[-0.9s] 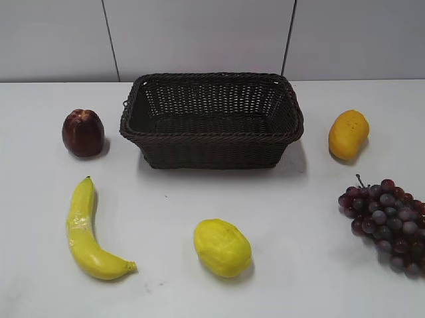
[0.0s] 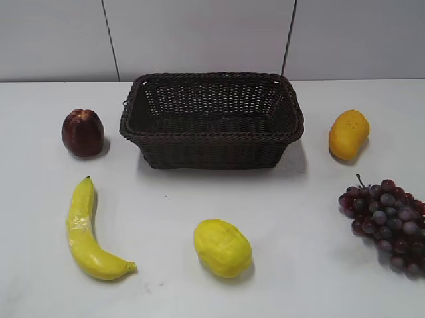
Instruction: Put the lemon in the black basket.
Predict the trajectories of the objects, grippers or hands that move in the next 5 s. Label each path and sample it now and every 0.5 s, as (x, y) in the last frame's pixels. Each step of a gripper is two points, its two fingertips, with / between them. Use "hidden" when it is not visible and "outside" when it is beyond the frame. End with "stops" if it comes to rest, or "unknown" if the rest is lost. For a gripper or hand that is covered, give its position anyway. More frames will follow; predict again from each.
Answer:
yellow lemon: (222, 248) (222, 248) (222, 248) (222, 248) (222, 248) (222, 248) (222, 248) (217, 212) (224, 111) (224, 80) (209, 112)
robot's right gripper: outside outside outside (362, 155)/(395, 143) (253, 211)/(282, 192) (197, 245)/(227, 222) (207, 266)/(241, 237) (205, 259)/(235, 234) (189, 95)/(222, 80) (206, 93)/(233, 82) (198, 119)/(223, 109)

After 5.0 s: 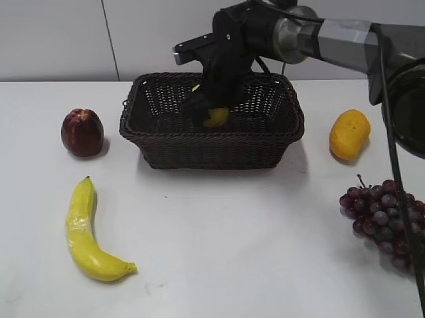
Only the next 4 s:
robot's right gripper: (198, 119)/(223, 109) (200, 128)/(229, 118) (198, 98)/(232, 88) (228, 30)/(264, 26) (340, 26)/(379, 24) (422, 85)/outside outside outside outside

